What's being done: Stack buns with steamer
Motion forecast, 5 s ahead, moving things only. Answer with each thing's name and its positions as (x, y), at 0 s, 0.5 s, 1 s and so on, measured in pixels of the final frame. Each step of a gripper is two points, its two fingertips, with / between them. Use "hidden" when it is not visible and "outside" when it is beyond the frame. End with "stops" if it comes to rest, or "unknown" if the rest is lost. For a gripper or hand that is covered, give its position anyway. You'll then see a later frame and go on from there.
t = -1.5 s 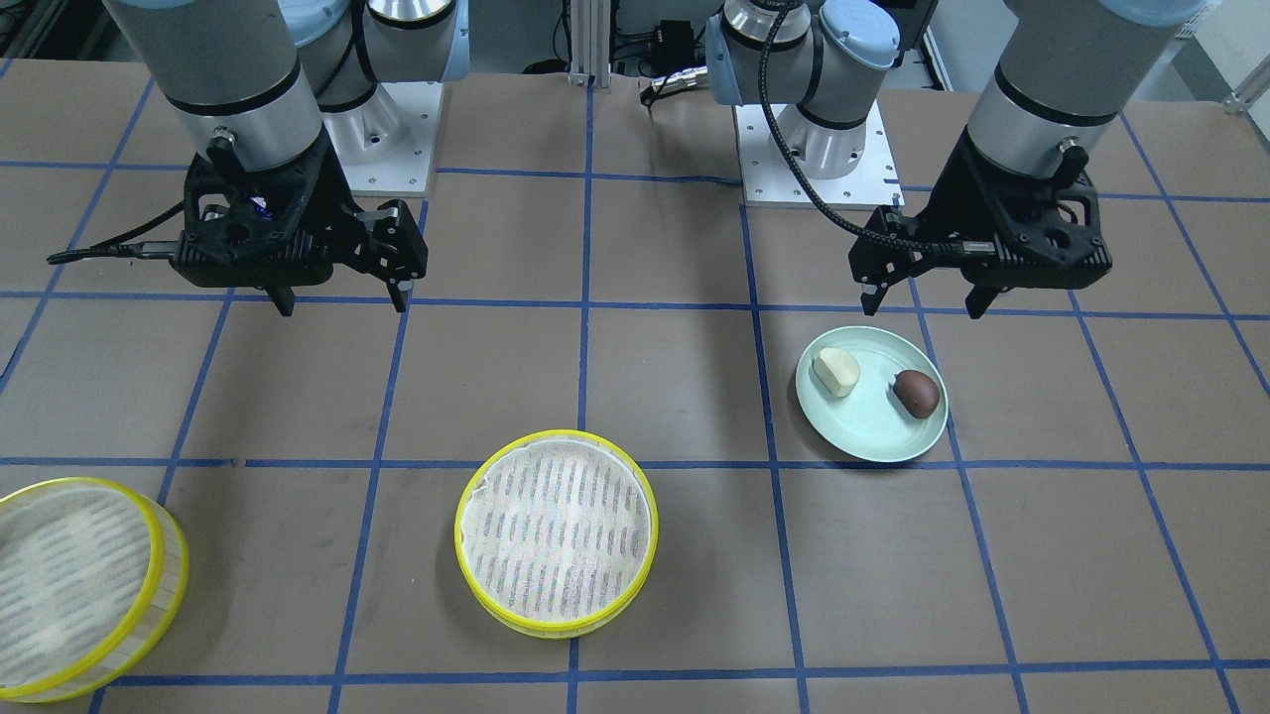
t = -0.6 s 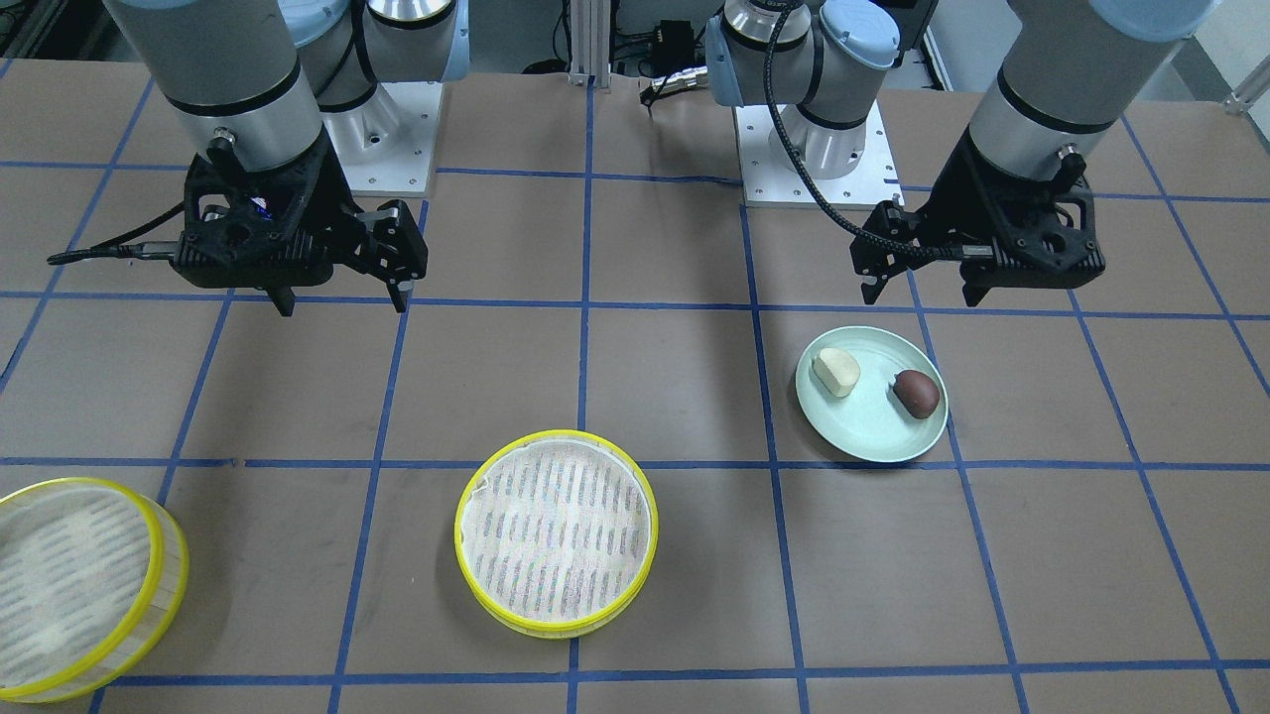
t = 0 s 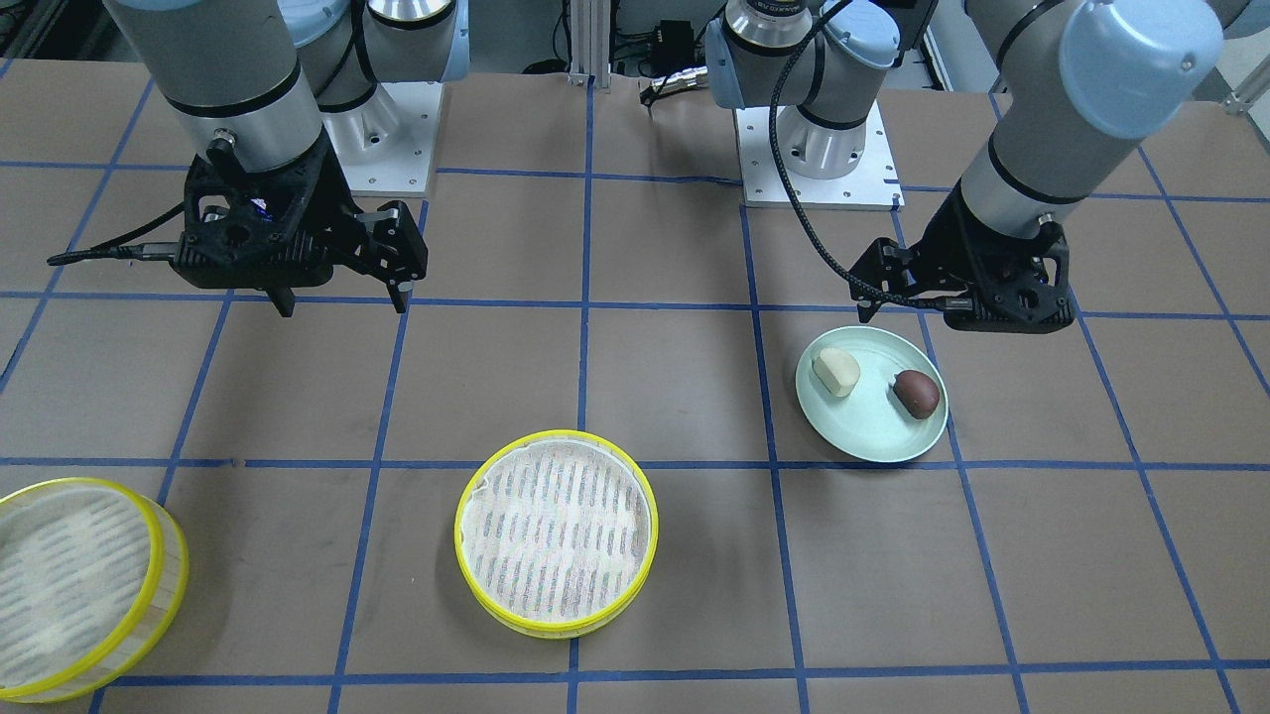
white bun: (835, 371) (835, 371) (835, 371) (836, 370) (837, 370) (837, 369) (846, 424) (855, 481) (746, 526) (634, 553) (624, 553)
robot's left gripper: (953, 316)/(868, 313) (962, 331)/(884, 332) (940, 345)/(873, 361) (893, 362)/(836, 384) (869, 366)/(818, 387) (857, 373)/(834, 384) (883, 400)/(877, 403) (902, 470)/(898, 473) (749, 545)/(745, 548) (631, 549)/(627, 553) (620, 527)/(596, 547)
robot's right gripper: (399, 303)/(297, 306) (399, 303)/(296, 306) (398, 304)/(295, 307) (383, 315)/(279, 318) (218, 394)/(114, 394) (6, 497)/outside outside outside outside outside outside

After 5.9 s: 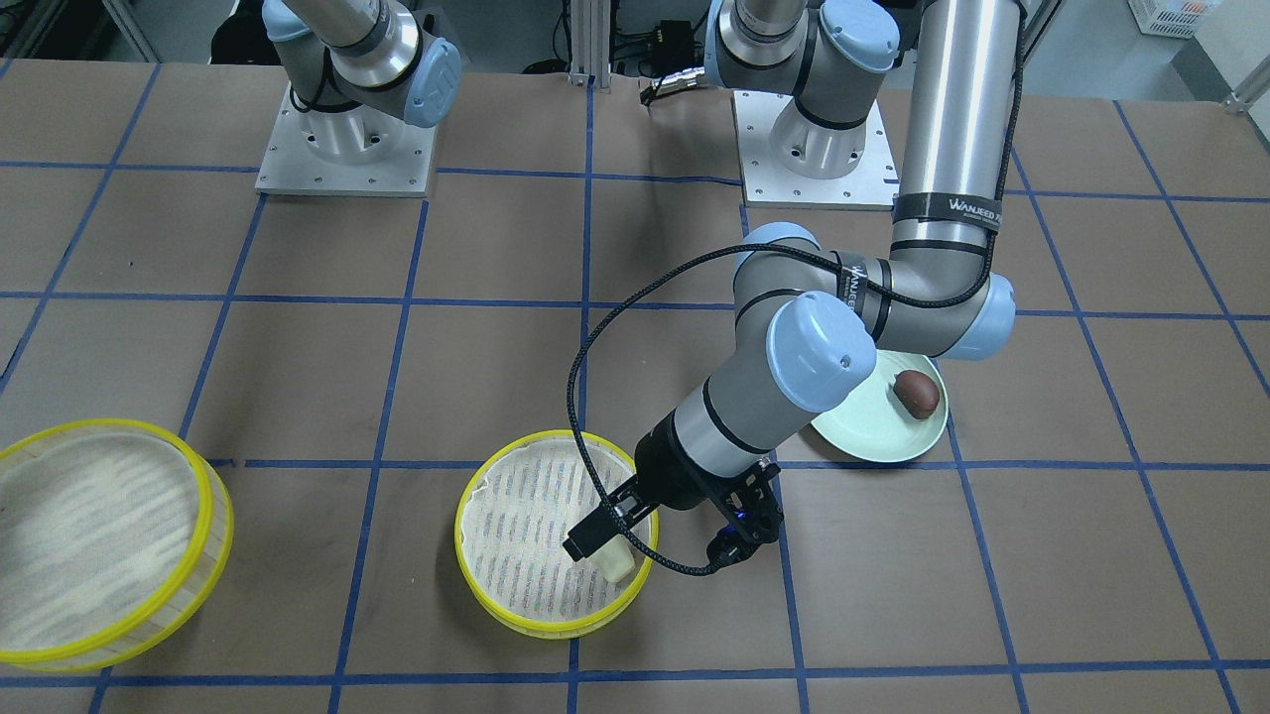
brown bun: (915, 393) hidden (915, 393) (915, 393) (915, 393) (913, 393) (912, 393) (910, 407) (907, 433) (902, 459) (792, 472)
yellow-rimmed steamer tray: (93, 543) (180, 528) (402, 522) (505, 518) (560, 514) (559, 514) (558, 514) (555, 514) stops
robot's left gripper: (631, 513)/(579, 552) (770, 526)/(704, 556) (935, 464)/(857, 475) (980, 413)/(904, 411) (973, 399)/(905, 397) (954, 392)/(893, 405) (941, 379)/(888, 398) (920, 383)/(893, 393) (929, 403)/(921, 406) (903, 442)/(895, 447) (782, 503)/(778, 508)
robot's right gripper: outside (55, 529)/(45, 530) (295, 509)/(286, 508) (447, 488)/(439, 486) (461, 493)/(453, 492) (462, 493)/(454, 491) (462, 490)/(455, 489) (455, 491)/(448, 489) (455, 492)/(438, 488) (466, 479)/(387, 468) (371, 361)/(275, 358)

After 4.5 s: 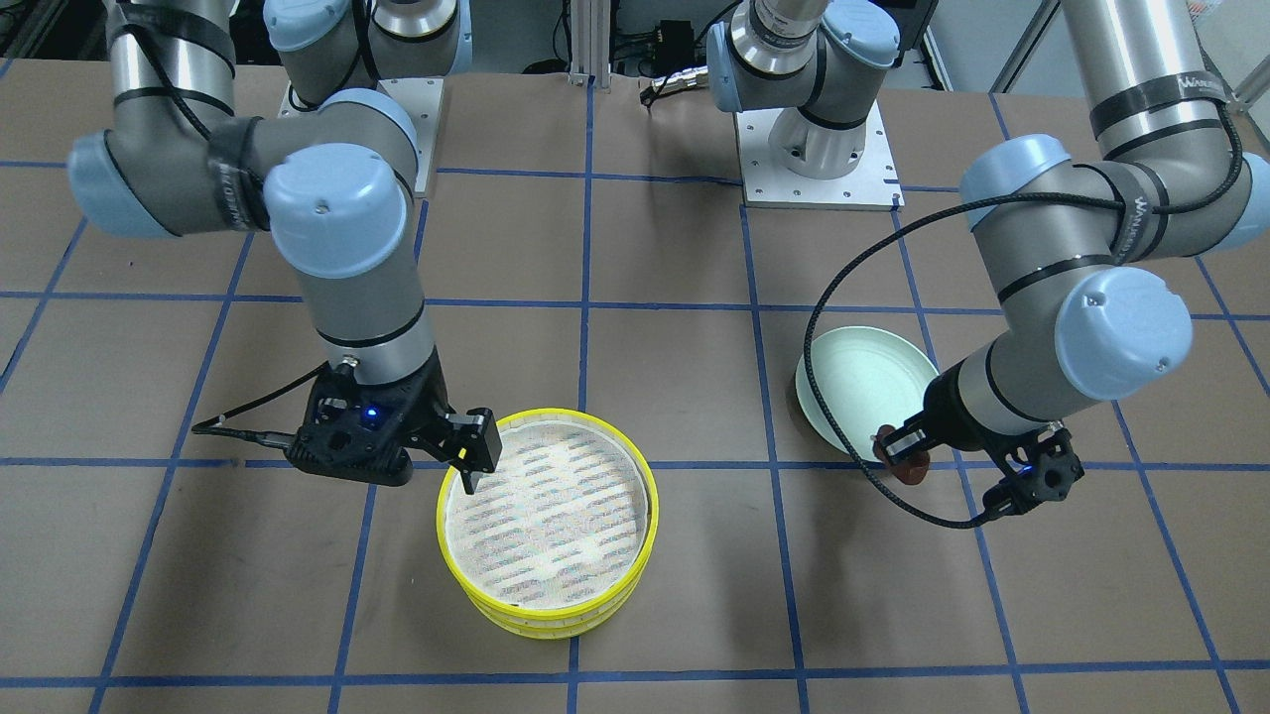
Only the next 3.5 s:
brown bun: (905, 458) (795, 472) (685, 485) (617, 487) (597, 475) (583, 473) stops
robot's left gripper: (906, 441)/(898, 445) (785, 502)/(781, 507) (676, 498)/(672, 502) (611, 473)/(607, 477) (622, 453)/(589, 488) (670, 458)/(619, 501) (867, 443)/(797, 470) (1003, 346)/(912, 368)
robot's right gripper: (466, 481)/(390, 470) (372, 365)/(276, 363) (357, 264)/(256, 265) (355, 267)/(250, 268) (354, 281)/(248, 281) stops

